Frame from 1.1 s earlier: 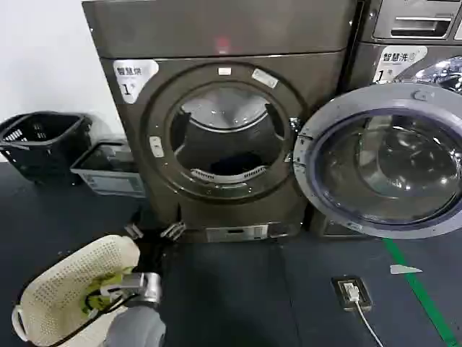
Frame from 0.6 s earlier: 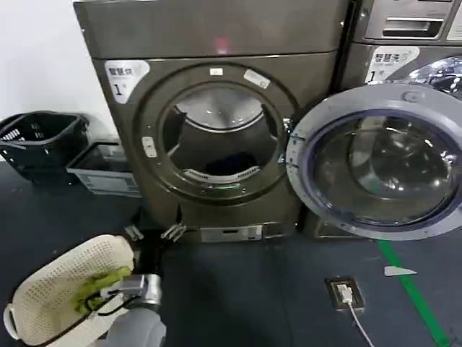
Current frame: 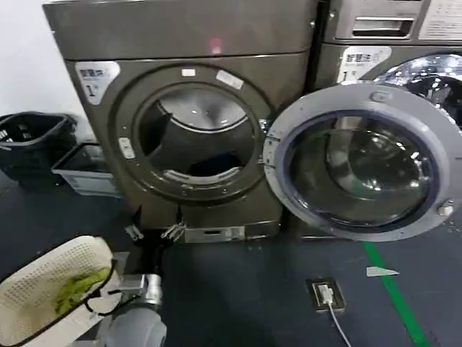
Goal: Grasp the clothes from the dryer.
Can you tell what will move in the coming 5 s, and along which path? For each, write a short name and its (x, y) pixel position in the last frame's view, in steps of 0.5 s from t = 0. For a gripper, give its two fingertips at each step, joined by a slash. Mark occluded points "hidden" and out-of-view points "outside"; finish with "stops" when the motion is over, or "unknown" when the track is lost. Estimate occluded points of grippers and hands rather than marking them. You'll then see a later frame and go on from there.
dark blue garment: (214, 166) (202, 168) (199, 171) (197, 174) (195, 180) (195, 190) (196, 201) stops
black two-finger gripper: (140, 206)/(179, 205) (141, 206)/(180, 205) (141, 205)/(180, 204) (141, 203)/(180, 203) (141, 202)/(180, 201) (141, 202)/(180, 201) (141, 203)/(180, 202) (144, 197)/(181, 194) (167, 170)/(198, 171) (183, 175)/(206, 182) (186, 195)/(200, 207)

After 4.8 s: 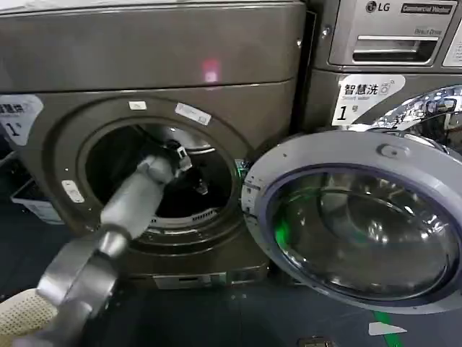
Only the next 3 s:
dark blue garment: (196, 201) (196, 201) (196, 201) (201, 195) (202, 180) (195, 168) (189, 166)
black two-finger gripper: (190, 189)/(208, 201) (180, 203)/(189, 216) (184, 213)/(189, 219) (194, 201)/(198, 205) (193, 176)/(198, 178) (183, 160)/(188, 161) (178, 161)/(182, 162)

